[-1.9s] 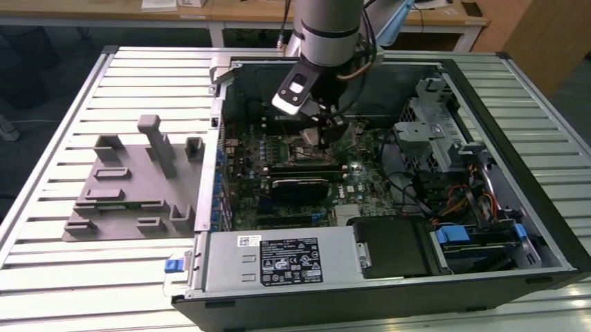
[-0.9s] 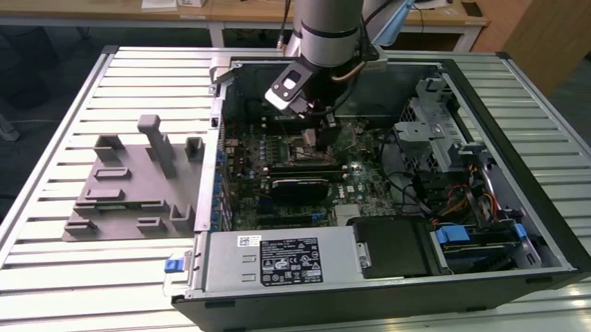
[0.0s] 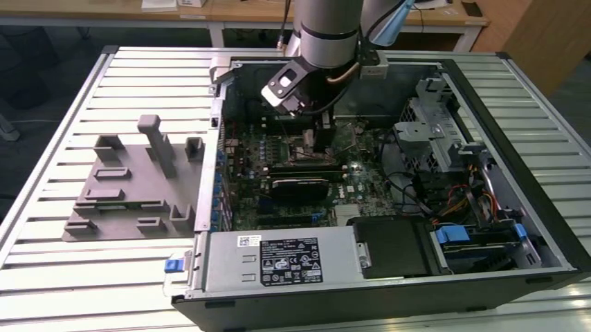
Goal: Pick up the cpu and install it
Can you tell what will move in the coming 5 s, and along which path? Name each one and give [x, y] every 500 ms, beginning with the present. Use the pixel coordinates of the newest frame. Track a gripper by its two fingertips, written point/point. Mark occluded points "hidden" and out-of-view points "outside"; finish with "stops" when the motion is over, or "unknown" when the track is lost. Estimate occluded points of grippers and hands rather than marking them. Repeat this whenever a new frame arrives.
gripper: [317, 154]/[315, 136] [317, 155]/[314, 137] [315, 155]/[312, 138] [313, 156]/[310, 139] [312, 156]/[309, 138] [311, 157]/[308, 140] [309, 157]/[306, 140] stops

